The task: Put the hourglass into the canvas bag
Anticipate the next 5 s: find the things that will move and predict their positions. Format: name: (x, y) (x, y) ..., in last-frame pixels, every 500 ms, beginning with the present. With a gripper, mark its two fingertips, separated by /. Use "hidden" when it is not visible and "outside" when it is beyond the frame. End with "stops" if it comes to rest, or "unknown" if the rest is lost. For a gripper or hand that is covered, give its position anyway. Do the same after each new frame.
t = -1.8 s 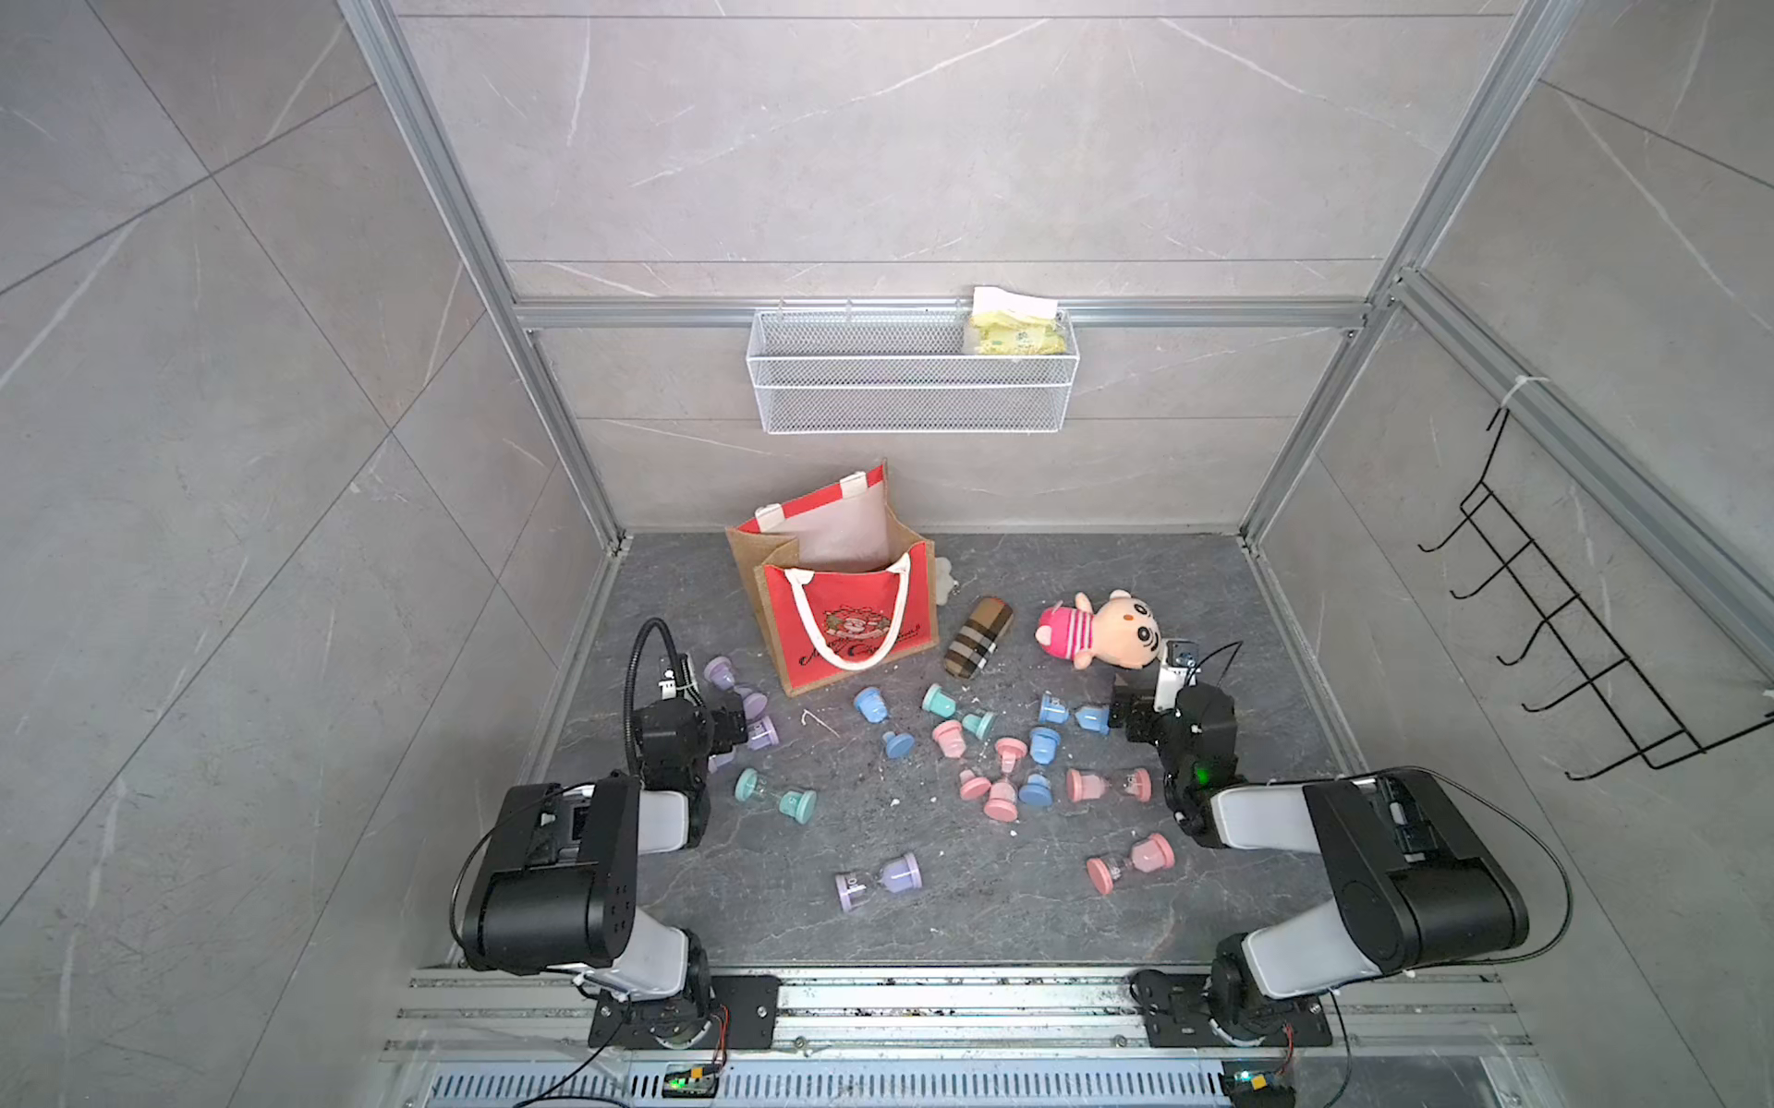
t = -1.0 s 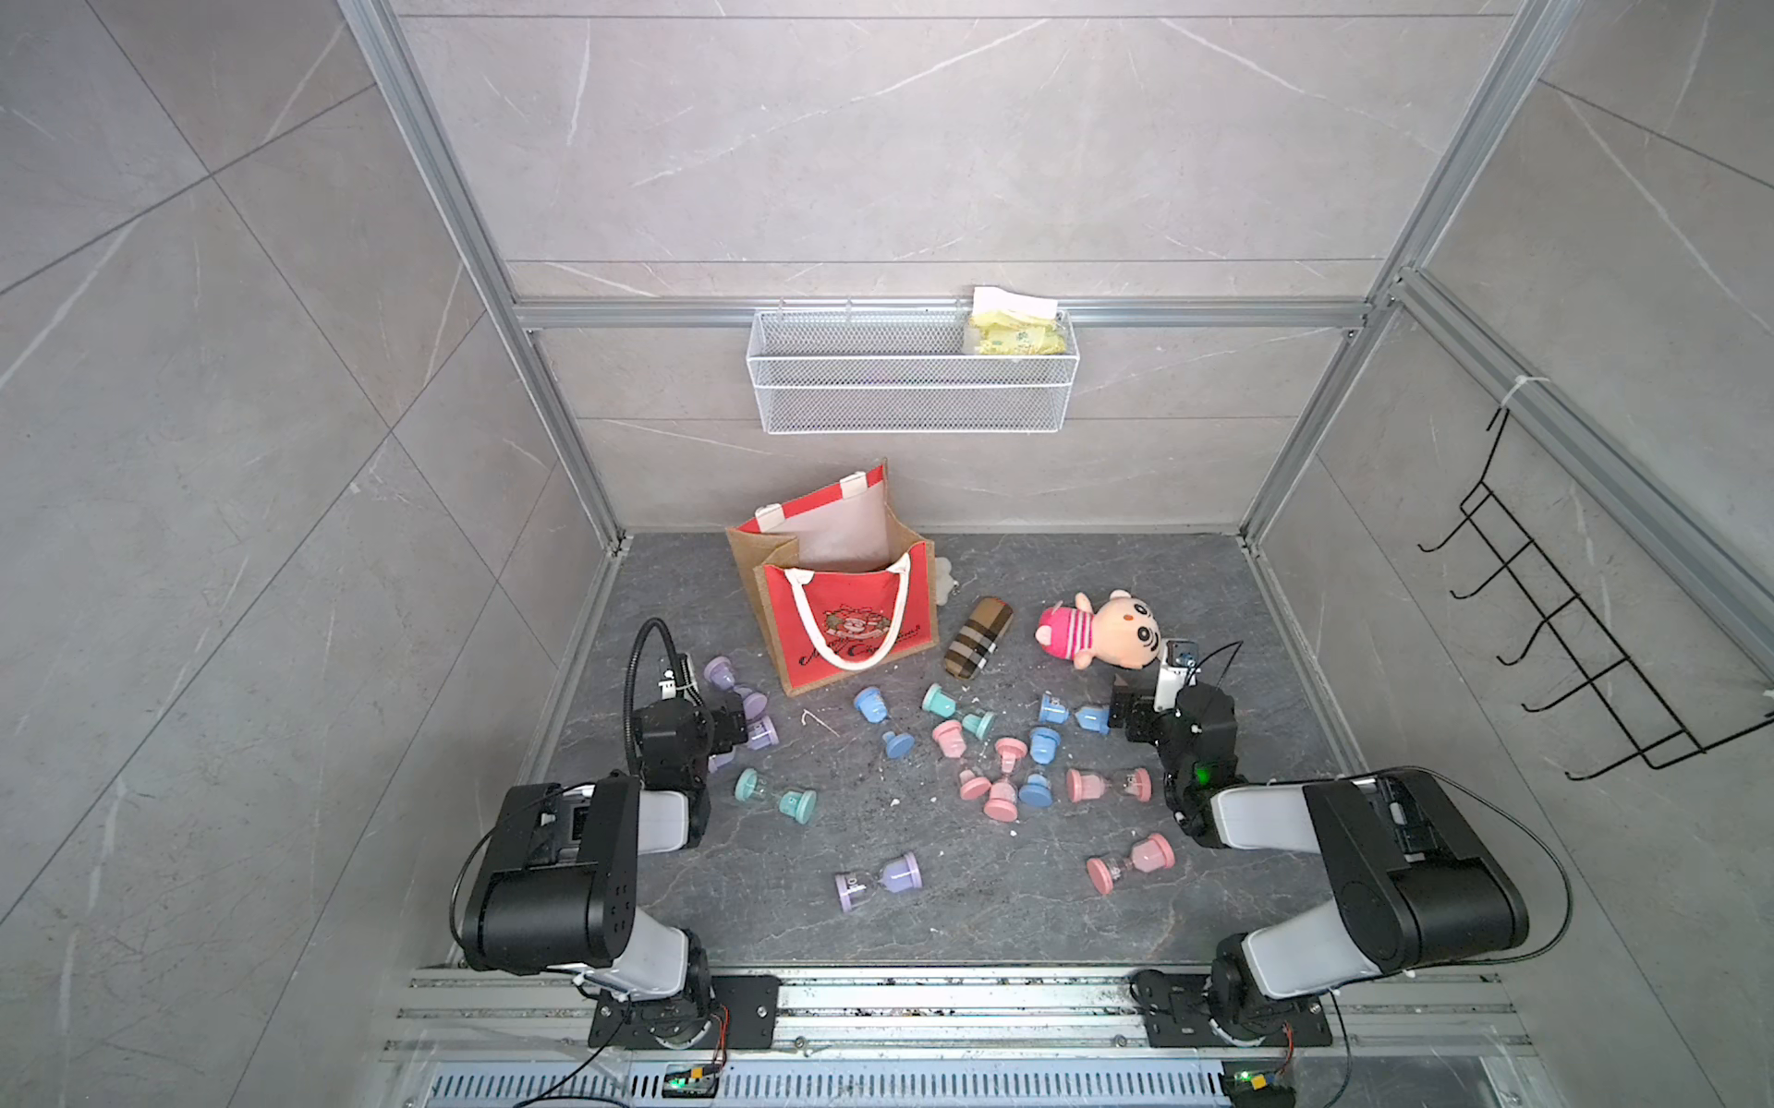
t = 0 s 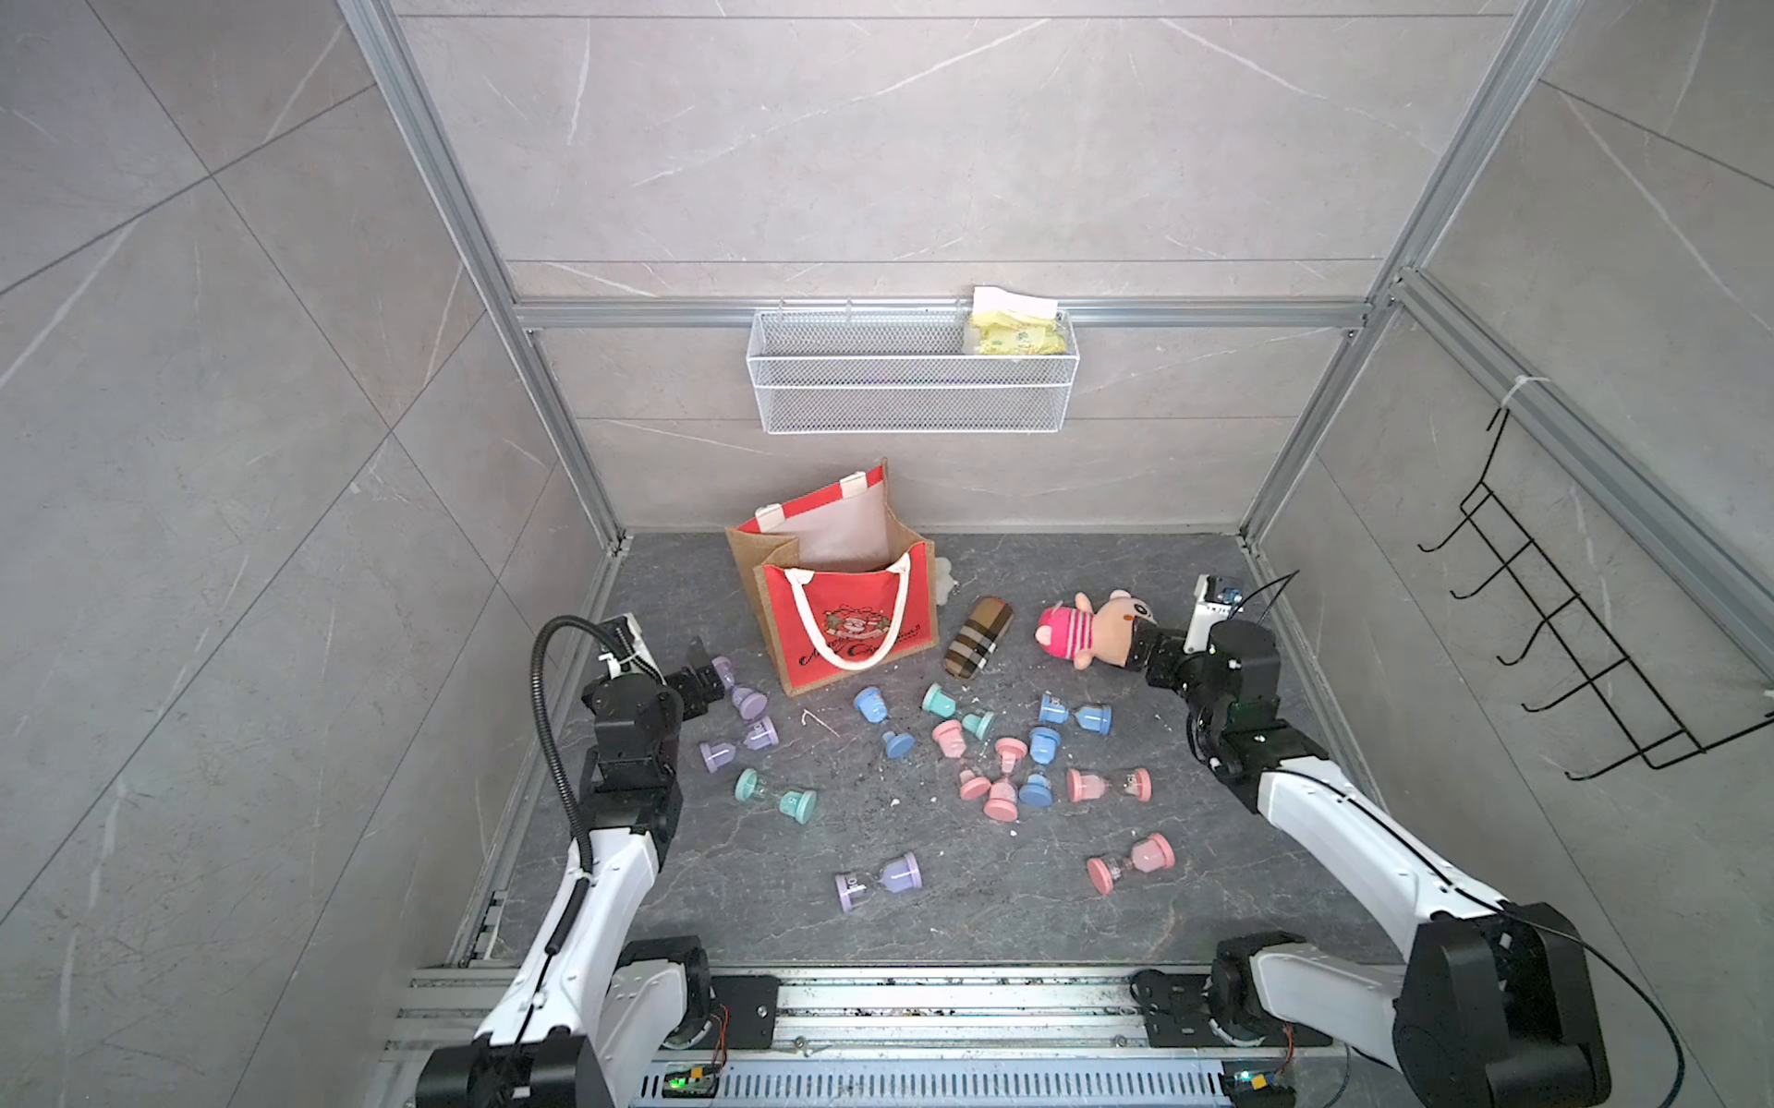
robot's left gripper: (621, 667)/(694, 640) (609, 680)/(665, 626) (682, 679)/(728, 624) (736, 667)/(790, 621) (767, 675)/(826, 635) (768, 676)/(828, 638) (766, 675)/(827, 638) (766, 677)/(827, 640) (766, 679)/(827, 642) (764, 678)/(826, 643) (745, 643)/(813, 610)
robot's right gripper: (1135, 620)/(1203, 630) (1136, 641)/(1200, 665) (1049, 664)/(1112, 673) (971, 735)/(1037, 722) (947, 814)/(1007, 788) (936, 792)/(985, 772) (946, 787)/(988, 770) (949, 800)/(987, 784) (952, 797)/(978, 786) (953, 795)/(980, 784) (956, 766)/(984, 756)

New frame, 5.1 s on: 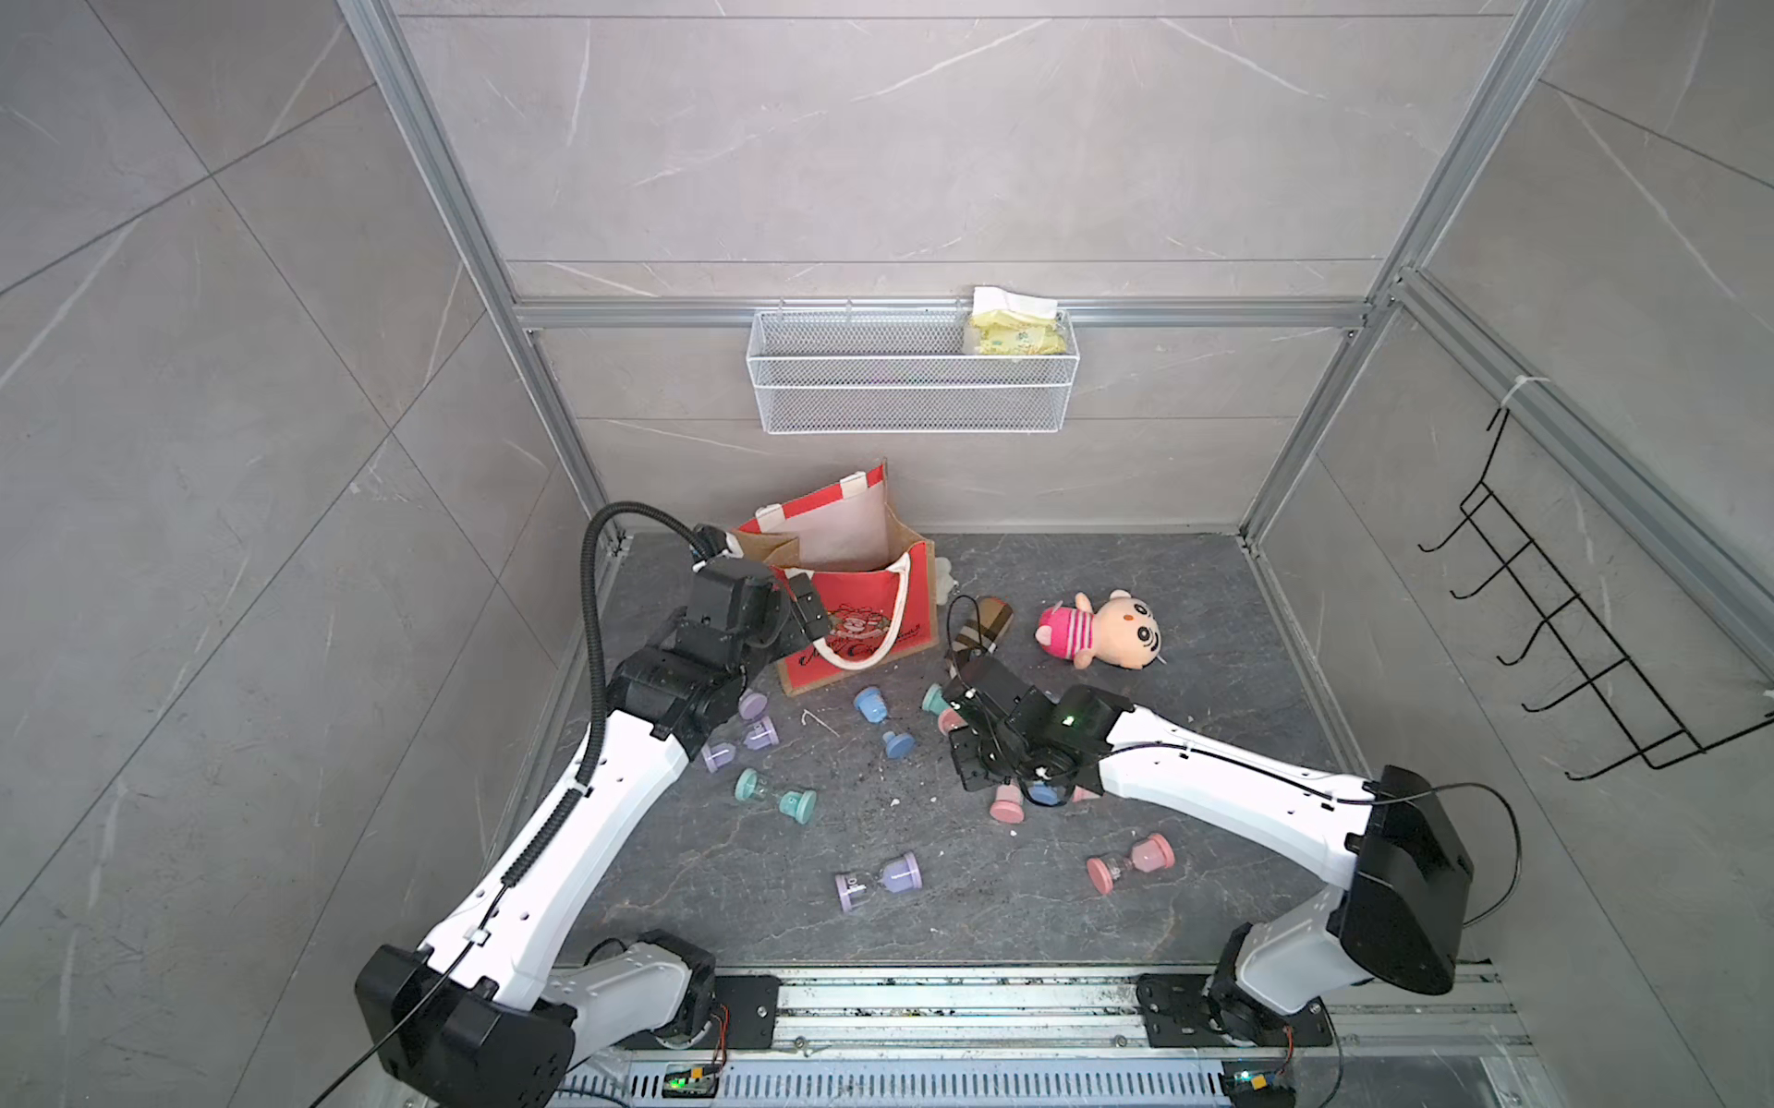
red canvas bag: (834, 584) (834, 584) (834, 584) (837, 582) (835, 590) (835, 609) (841, 622) stops
pink hourglass: (965, 745) (960, 709) (955, 681) (954, 670) (946, 647) (912, 614) (870, 601) hidden hidden hidden hidden
robot's left gripper: (743, 625)/(812, 592) (717, 549)/(787, 526) (738, 553)/(798, 532) (766, 563)/(810, 545) (781, 565)/(789, 563) (779, 585)/(787, 584) (786, 599)/(794, 597) stops
robot's right gripper: (956, 756)/(984, 747) (949, 708)/(978, 699) (941, 678)/(970, 668) (944, 675)/(973, 666) (940, 660)/(969, 651) (900, 615)/(930, 608) (854, 614)/(884, 612) (852, 613)/(881, 617) (856, 637)/(883, 641) (863, 638)/(891, 643) (855, 634)/(898, 642)

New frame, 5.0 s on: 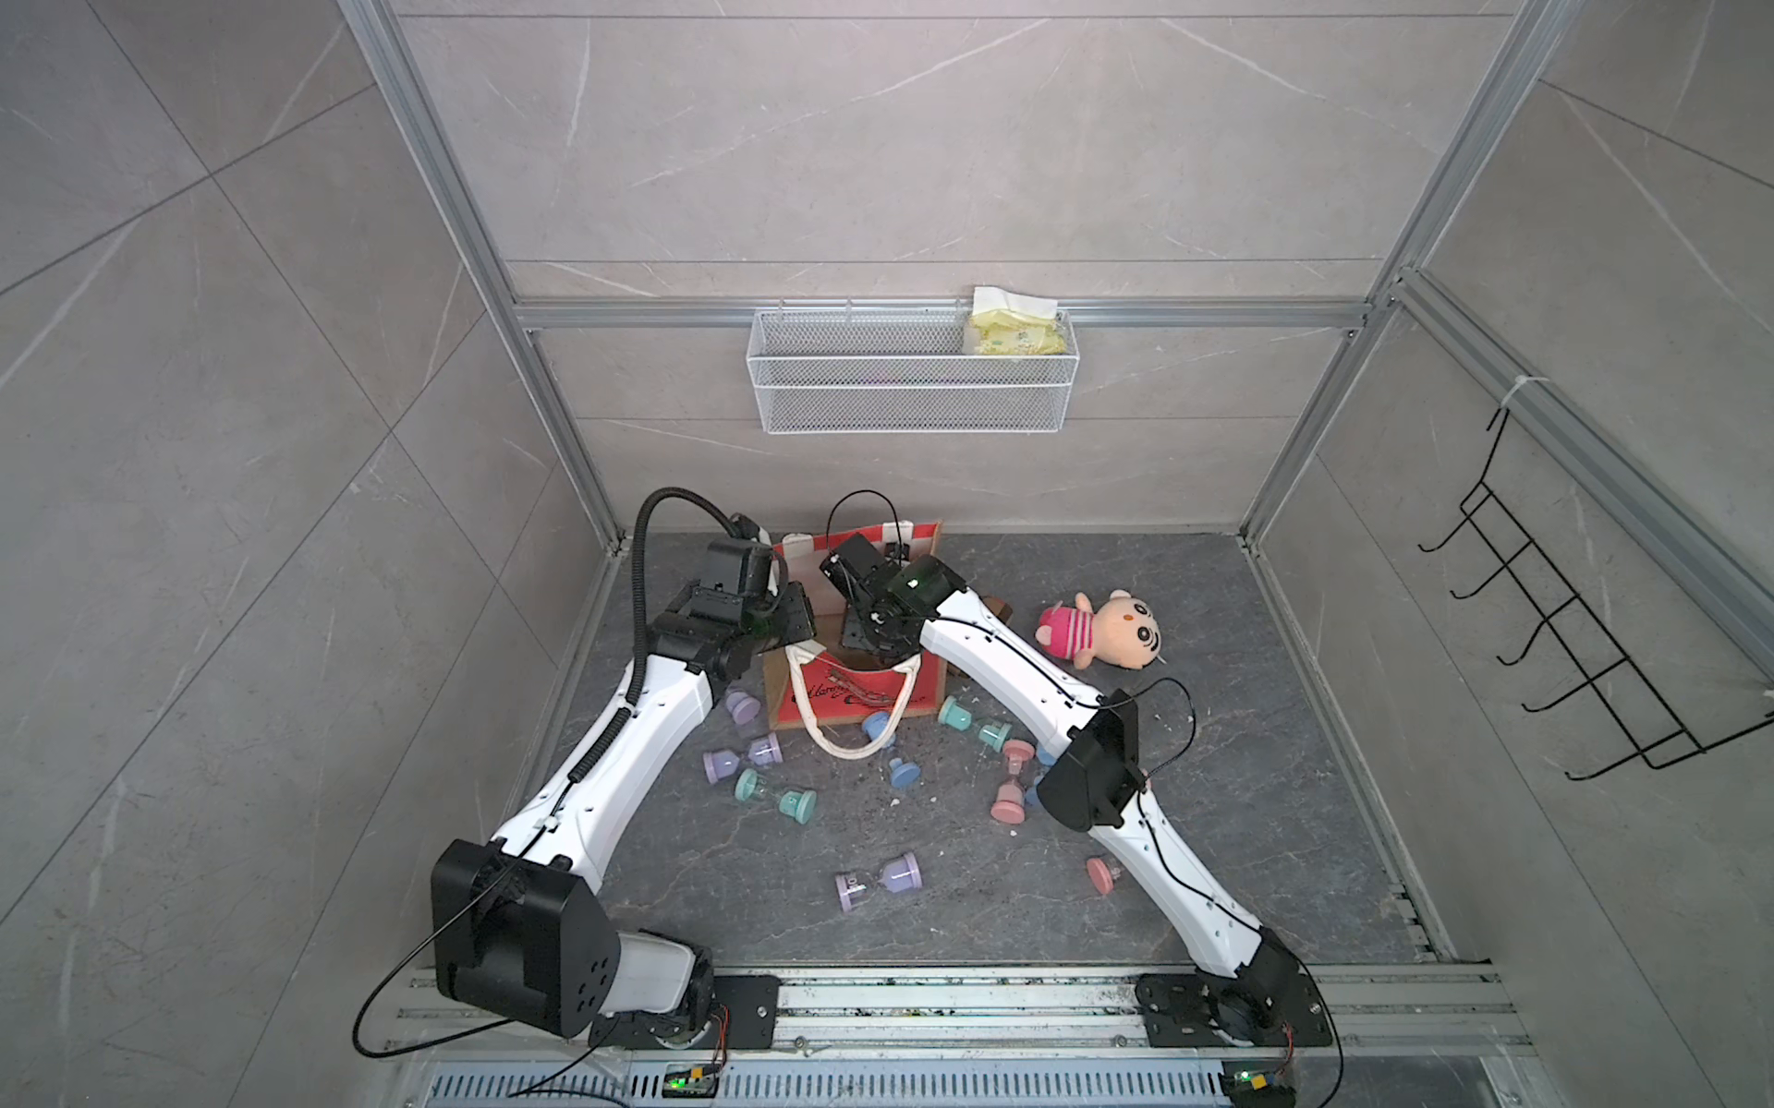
robot's left gripper: (792, 610)/(799, 608) (791, 588)/(798, 586) (787, 587)/(793, 585) (766, 597)/(773, 595) (762, 609)/(784, 600) (757, 609)/(765, 606) stops
robot's right gripper: (855, 634)/(898, 642) (842, 619)/(900, 629) (843, 619)/(907, 630) (805, 618)/(870, 634) (801, 633)/(866, 647) (797, 619)/(863, 635) (795, 583)/(864, 599) (916, 615)/(991, 617) (988, 729)/(1049, 719) (964, 742)/(1011, 727) (959, 758)/(995, 744)

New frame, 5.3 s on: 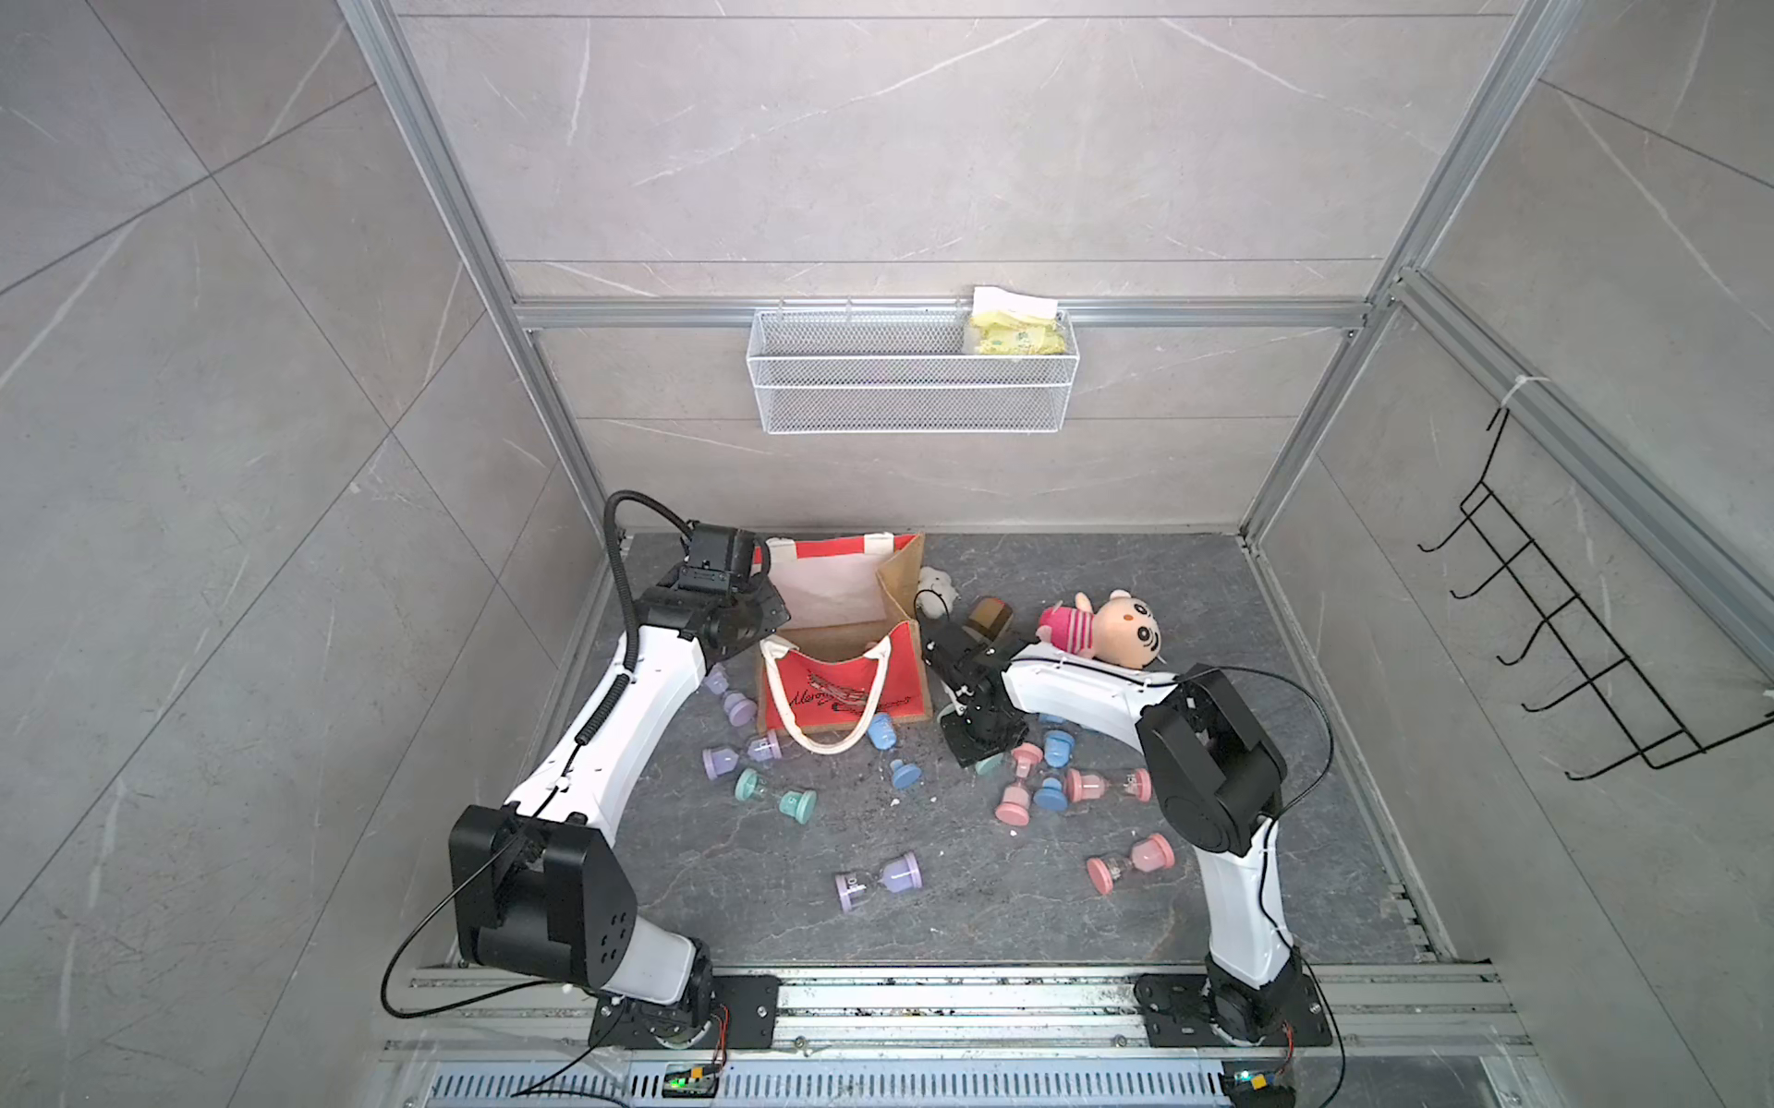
red canvas bag: (843, 632) (843, 632) (846, 632) (856, 634) (866, 638) stops
teal hourglass: (976, 742) (976, 742) (986, 722) (988, 643) (941, 570) (876, 560) hidden hidden hidden hidden hidden
robot's left gripper: (760, 617)/(764, 614) (761, 617)/(764, 615) (765, 617)/(769, 615) (780, 618)/(784, 616) (793, 617)/(797, 615) (795, 627)/(799, 624) (796, 624)/(799, 622) (796, 627)/(799, 625) (797, 627)/(800, 625) (796, 627)/(800, 624) (806, 613)/(819, 604)
robot's right gripper: (963, 760)/(990, 749) (966, 763)/(988, 755) (974, 741)/(996, 737) (989, 672)/(1013, 671) (912, 585)/(938, 583) (832, 605)/(857, 606) (840, 660)/(864, 660) (844, 677)/(867, 677) (835, 671)/(873, 672) (826, 639)/(881, 641) (836, 602)/(904, 605)

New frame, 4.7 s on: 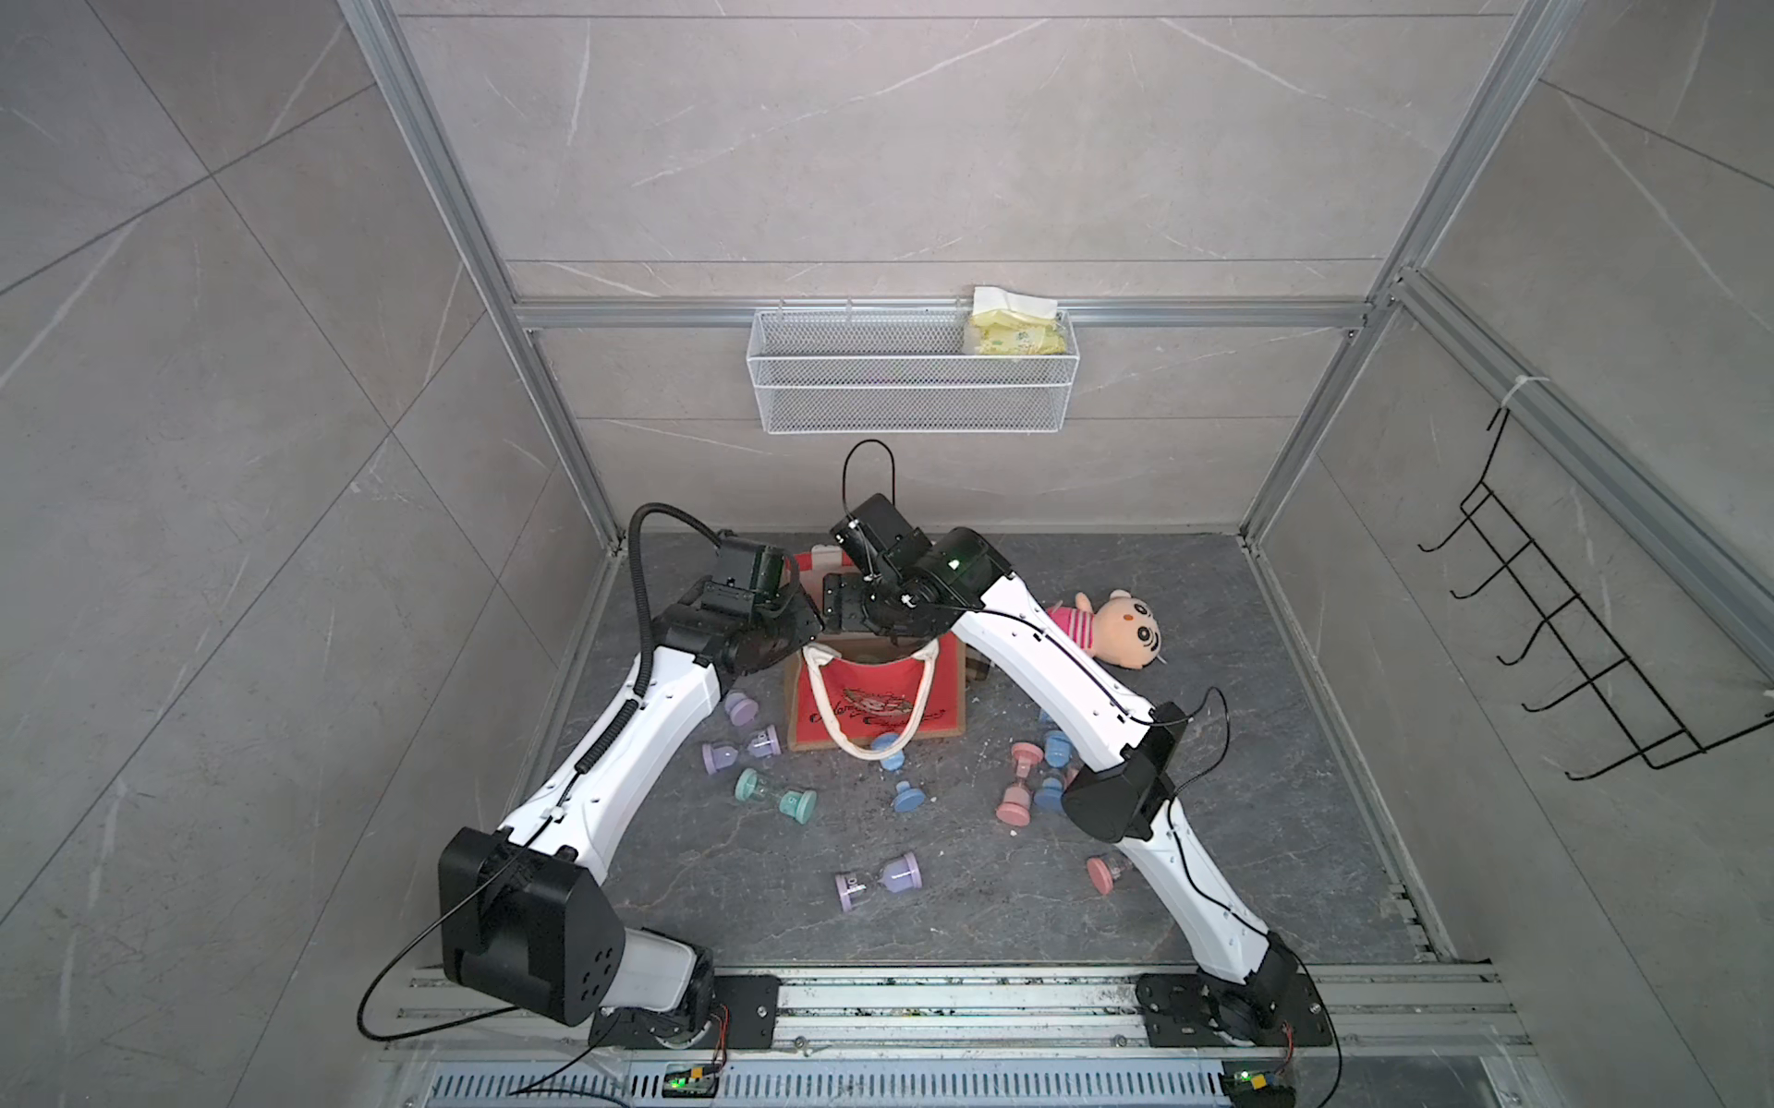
robot's left gripper: (797, 624)/(806, 618) (797, 617)/(810, 609) (791, 620)/(810, 608) (770, 611)/(805, 593) (767, 617)/(812, 599) (767, 621)/(822, 602) (765, 623)/(824, 602) (766, 624)/(828, 602) (765, 624)/(829, 602) (765, 620)/(829, 597) (765, 608)/(824, 586)
robot's right gripper: (827, 613)/(889, 617) (835, 595)/(903, 599) (837, 586)/(907, 589) (965, 640)/(1042, 641) (1000, 787)/(1063, 796) (987, 807)/(1041, 822) (992, 811)/(1040, 824) (995, 809)/(1028, 817) (992, 809)/(1021, 815) (989, 796)/(1018, 805) (1003, 724)/(1032, 734)

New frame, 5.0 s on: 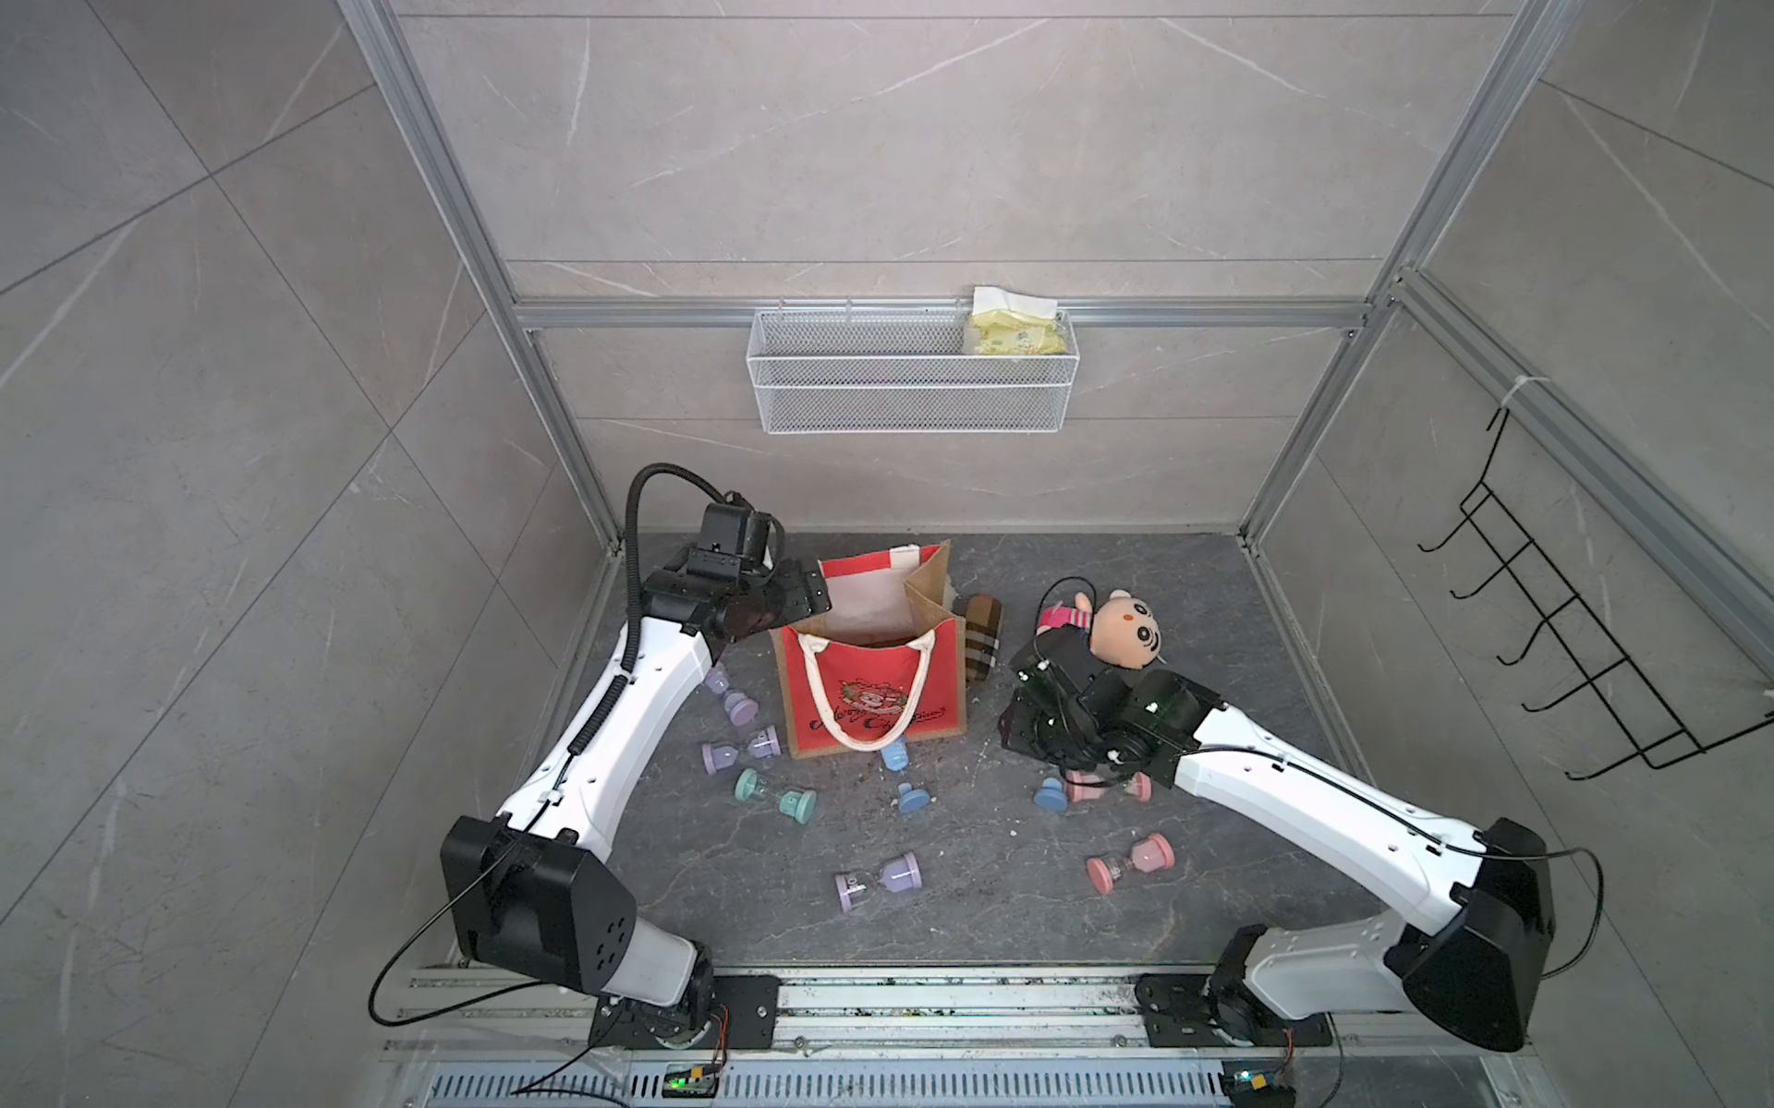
pink hourglass: hidden (979, 607) (903, 591) (866, 587) hidden hidden hidden hidden hidden hidden hidden
robot's left gripper: (765, 608)/(824, 586) (779, 591)/(816, 577) (795, 581)/(797, 580) stops
robot's right gripper: (1003, 724)/(1032, 734) (967, 644)/(998, 648) (868, 628)/(898, 629) (834, 618)/(863, 619) (884, 668)/(914, 668) (881, 662)/(911, 663) (839, 661)/(867, 661) (824, 668)/(852, 669) (824, 671)/(852, 672) (827, 670)/(856, 671) (826, 664)/(873, 666)

